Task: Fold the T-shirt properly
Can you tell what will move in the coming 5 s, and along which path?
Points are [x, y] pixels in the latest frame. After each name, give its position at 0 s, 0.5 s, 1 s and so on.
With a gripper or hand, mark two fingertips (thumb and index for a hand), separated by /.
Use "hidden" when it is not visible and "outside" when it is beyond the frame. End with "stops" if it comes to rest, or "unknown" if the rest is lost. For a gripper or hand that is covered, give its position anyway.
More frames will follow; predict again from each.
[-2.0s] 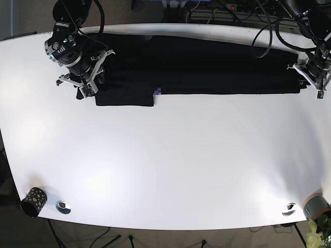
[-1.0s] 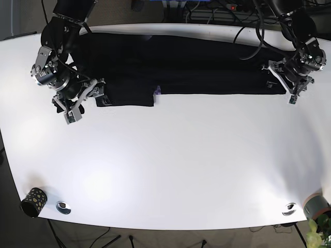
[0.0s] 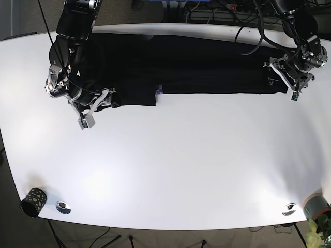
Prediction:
black T-shirt: [181, 67] [181, 66] [182, 65] [183, 65] [183, 65] [184, 69] [185, 85] [185, 92] stops
robot's left gripper: [285, 87]/[270, 83] [285, 87]/[269, 83] [285, 87]/[269, 83] [286, 87]/[270, 83] [293, 97]/[277, 93] [288, 76]/[272, 72] [284, 98]/[269, 95] [297, 104]/[282, 103] [296, 95]/[283, 96] [300, 97]/[288, 99] [290, 98]/[288, 98]
robot's right gripper: [117, 105]/[101, 108] [108, 106]/[107, 106] [102, 89]/[102, 89] [91, 79]/[83, 80] [114, 78]/[93, 84] [123, 58]/[102, 66] [125, 82]/[105, 89] [122, 87]/[102, 94] stops

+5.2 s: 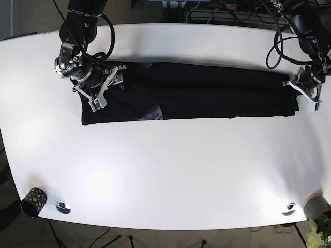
black T-shirt: [185, 92] [173, 92] [161, 92] [158, 92] [158, 92] [158, 92] [158, 92] [158, 91] [158, 91] [150, 94] [141, 99]
robot's left gripper: [289, 97]/[287, 97] [264, 108]/[262, 107] [213, 103]/[211, 101] [192, 100]/[190, 98] [179, 101]/[168, 87] [219, 117]/[205, 106] [235, 102]/[232, 101] [237, 105]/[234, 104] [229, 99]/[227, 98] [224, 94]/[222, 92] [196, 93]/[194, 91]
robot's right gripper: [123, 87]/[103, 94] [123, 87]/[103, 94] [123, 87]/[103, 94] [123, 87]/[103, 94] [124, 87]/[103, 94] [117, 102]/[96, 108] [81, 103]/[66, 100] [88, 96]/[75, 93] [103, 97]/[91, 95] [88, 97]/[86, 97] [94, 105]/[92, 106]

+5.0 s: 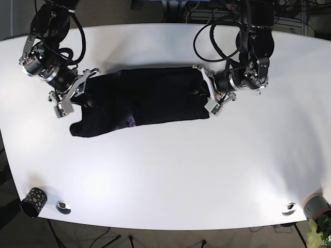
black T-shirt: [141, 99] [152, 101] [161, 103] [162, 103] [163, 102] [162, 101] [162, 101] [162, 101] [161, 99] [169, 104] [178, 106]
grey T-shirt: hidden hidden hidden hidden hidden hidden [9, 247] [7, 244] [9, 240] [13, 235] [18, 232]
robot's left gripper: [196, 93]/[194, 91] [185, 89]/[183, 87] [185, 89]/[183, 87] [191, 95]/[189, 93] [203, 106]/[201, 104] [250, 117]/[248, 116] [247, 119]/[245, 117] [191, 106]/[189, 104] [172, 88]/[170, 86] [201, 105]/[199, 103] [219, 125]/[217, 123]
robot's right gripper: [94, 105]/[92, 106] [144, 105]/[142, 106] [168, 104]/[158, 110] [167, 102]/[152, 114] [160, 91]/[144, 102] [199, 70]/[187, 83] [194, 78]/[182, 93] [147, 127]/[136, 133] [138, 134]/[135, 135] [132, 128]/[128, 130] [126, 118]/[122, 120]

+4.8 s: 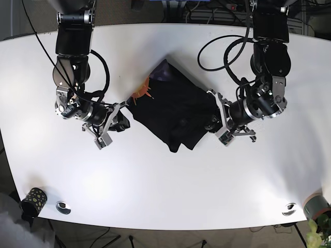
black T-shirt: [175, 107] [183, 105] [204, 101] [204, 101] [208, 107] [262, 108] [330, 104] [330, 95] stops
grey T-shirt: [17, 231] [21, 233] [20, 223] [20, 225] [13, 223] [14, 223] [19, 224] [19, 224] [14, 222] [19, 229] [17, 234]
robot's left gripper: [210, 129]/[208, 127] [217, 125]/[212, 121] [218, 129]/[207, 123] [217, 119]/[199, 112] [214, 107]/[196, 100] [274, 113]/[257, 107] outside/[322, 94] outside outside/[315, 122] [296, 138]/[277, 136] [275, 97]/[255, 95]
robot's right gripper: [126, 127]/[122, 129] [140, 97]/[136, 100] [175, 73]/[172, 76] [153, 89]/[149, 91] [151, 90]/[147, 93] [152, 97]/[148, 100] [149, 96]/[145, 99] [149, 99]/[145, 103] [123, 121]/[119, 124] [100, 130]/[95, 131] [95, 107]/[91, 108]

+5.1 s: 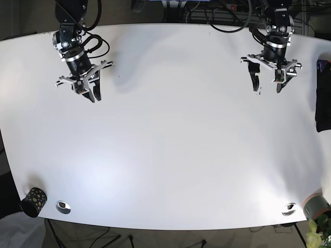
grey T-shirt: [17, 235] [12, 217] [8, 199] [8, 202] [8, 205] [61, 194] [150, 172] [166, 153] [163, 135] [159, 130] [156, 133]
hand on the left: outside outside outside outside [5, 159]/[10, 175] [21, 155]/[26, 161] [47, 147]/[53, 137] [69, 125]/[79, 112] [91, 100]/[106, 87] [97, 83]/[110, 68] [93, 79]/[103, 60]
hand on the right: outside outside outside outside outside outside outside outside [118, 206]/[129, 205] [116, 202]/[131, 207] [114, 195]/[133, 206]
robot's left gripper: [276, 91]/[256, 89] [265, 42]/[245, 40] [256, 4]/[236, 2] outside outside [232, 0]/[217, 2] [237, 11]/[222, 12] [237, 7]/[222, 7] outside outside [261, 6]/[242, 2]
robot's right gripper: [96, 100]/[91, 102] [101, 57]/[96, 58] [101, 11]/[96, 13] outside [121, 1]/[117, 2] [120, 15]/[117, 16] [125, 22]/[121, 22] [125, 12]/[121, 12] outside outside outside

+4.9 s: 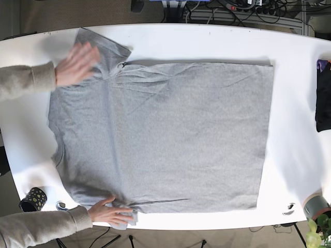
black T-shirt: [330, 95] [330, 95] [330, 95] [330, 95] [330, 95] [330, 95] [330, 95] [330, 95] [330, 95] [330, 103] [330, 108]
hand on the left: [94, 74]/[101, 57] [87, 98]/[103, 75] [64, 110]/[76, 90] outside outside outside outside outside outside outside outside
hand on the right: [114, 198]/[132, 210] [96, 195]/[117, 202] [36, 234]/[49, 234] [31, 220]/[38, 226] outside outside outside outside [320, 154]/[329, 151] [326, 133]/[330, 134] [330, 121]/[330, 124]
robot's left gripper: outside [274, 25]/[255, 24] [292, 53]/[274, 55] [286, 64]/[268, 66] [285, 65]/[267, 67] [285, 66]/[267, 68] [285, 66]/[267, 68] [292, 66]/[276, 71] [286, 59]/[271, 65] [278, 66]/[265, 72] [261, 74]/[256, 75]
robot's right gripper: outside outside [103, 26]/[99, 27] [85, 51]/[72, 52] [71, 47]/[59, 46] [79, 39]/[68, 38] [96, 43]/[85, 42] [91, 41]/[90, 41] stops

